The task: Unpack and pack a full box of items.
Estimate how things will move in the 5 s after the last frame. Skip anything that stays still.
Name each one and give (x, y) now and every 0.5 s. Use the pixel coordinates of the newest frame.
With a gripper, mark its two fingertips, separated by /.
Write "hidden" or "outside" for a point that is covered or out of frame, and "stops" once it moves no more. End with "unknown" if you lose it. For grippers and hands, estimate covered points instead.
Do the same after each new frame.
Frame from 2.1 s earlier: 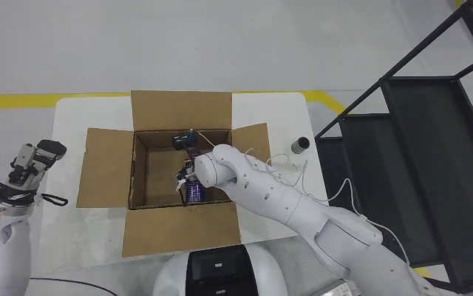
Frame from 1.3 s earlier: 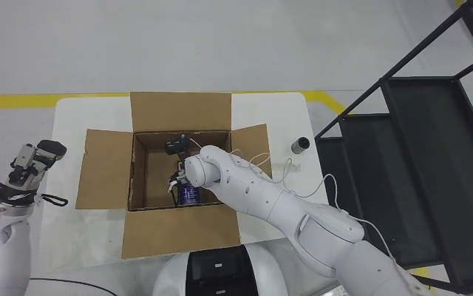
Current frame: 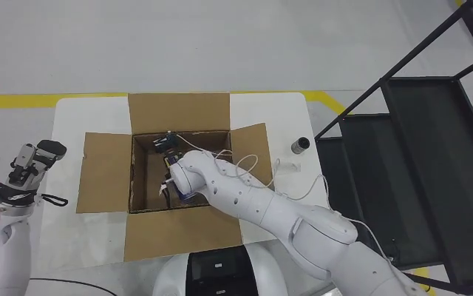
blue spray can with red cap: (180, 174) (182, 161) (182, 161) (182, 160) (197, 163) (261, 157) (291, 149) (311, 144) (329, 149) (326, 154) (322, 158)
robot's right gripper: (166, 176)/(188, 166) (168, 165)/(191, 151) (168, 168)/(190, 153) (168, 168)/(190, 153) (183, 170)/(203, 154) (271, 155)/(281, 142) (277, 159)/(285, 145) (312, 136)/(319, 128) (317, 149)/(333, 144) (316, 149)/(334, 145) (313, 157)/(334, 156)

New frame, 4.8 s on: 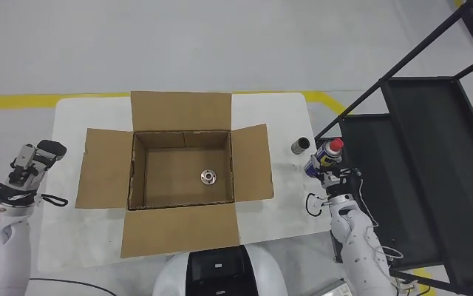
robot's right gripper: (311, 155)/(331, 152) (313, 153)/(333, 153) (309, 154)/(330, 153) (301, 159)/(336, 157) (323, 155)/(366, 153) (295, 160)/(338, 137) (252, 184)/(278, 147) (252, 184)/(278, 147) (215, 199)/(237, 149) (196, 191)/(214, 148) (199, 190)/(215, 148)

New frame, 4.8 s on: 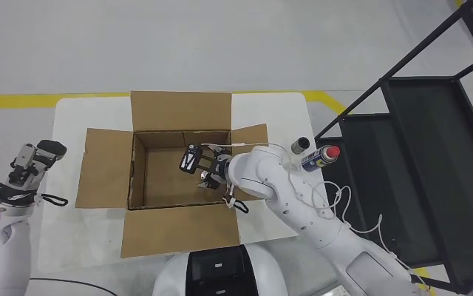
robot's right gripper: (199, 190)/(215, 148) (199, 190)/(215, 148) (198, 190)/(214, 148) (198, 191)/(215, 150) (195, 190)/(211, 151) (194, 190)/(211, 151) (193, 190)/(210, 152) (193, 190)/(209, 153) (193, 190)/(209, 153) (193, 190)/(209, 153) (191, 195)/(203, 157)

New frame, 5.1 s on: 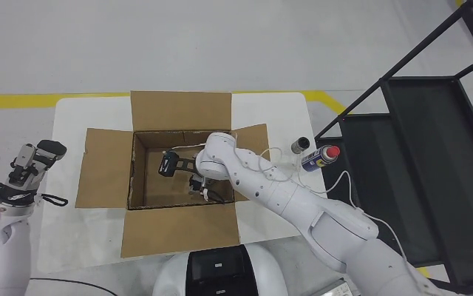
round metal flange: (208, 177) (208, 177) (208, 177) (208, 177) (208, 177) (208, 177) (208, 177) (208, 177) (205, 175) (202, 173) (199, 172)
robot's right gripper: (190, 196)/(201, 158) (187, 197)/(197, 159) (187, 197)/(197, 159) (187, 197)/(197, 159) (194, 198)/(206, 161) (204, 194)/(215, 161) (204, 192)/(215, 162) (205, 185)/(210, 169) (206, 180)/(209, 172) (199, 175)/(201, 168) (196, 174)/(199, 166)

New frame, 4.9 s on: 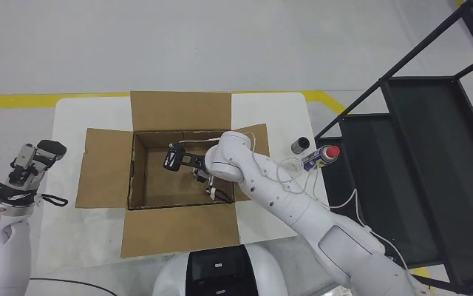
round metal flange: (199, 172) (198, 172) (198, 172) (204, 171) (211, 169) (219, 168) (225, 168) (230, 169) (250, 165) (284, 159) (293, 165)
robot's right gripper: (196, 175)/(199, 166) (196, 174)/(199, 166) (196, 174)/(199, 166) (196, 175)/(199, 166) (198, 177)/(201, 168) (219, 171)/(223, 162) (219, 172)/(223, 163) (218, 173)/(223, 164) (246, 171)/(251, 162) (283, 160)/(289, 153) (291, 164)/(297, 160)

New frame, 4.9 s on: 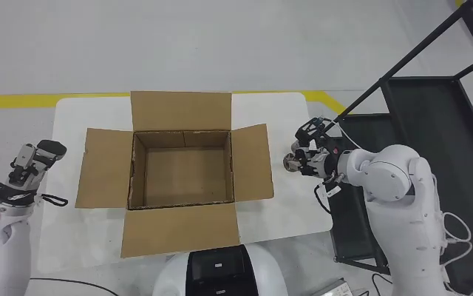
round metal flange: (292, 162) (297, 177) (298, 189) (295, 194) (293, 196) (291, 198) (291, 198) (291, 198) (291, 198) (290, 198) (285, 198)
robot's right gripper: (288, 164)/(294, 159) (295, 175)/(301, 171) (295, 191)/(302, 189) (289, 196)/(296, 194) (280, 199)/(300, 192) (281, 201)/(312, 185) (286, 207)/(316, 187) (276, 207)/(306, 191) (278, 205)/(304, 193) (283, 203)/(294, 198) (283, 199)/(287, 198)

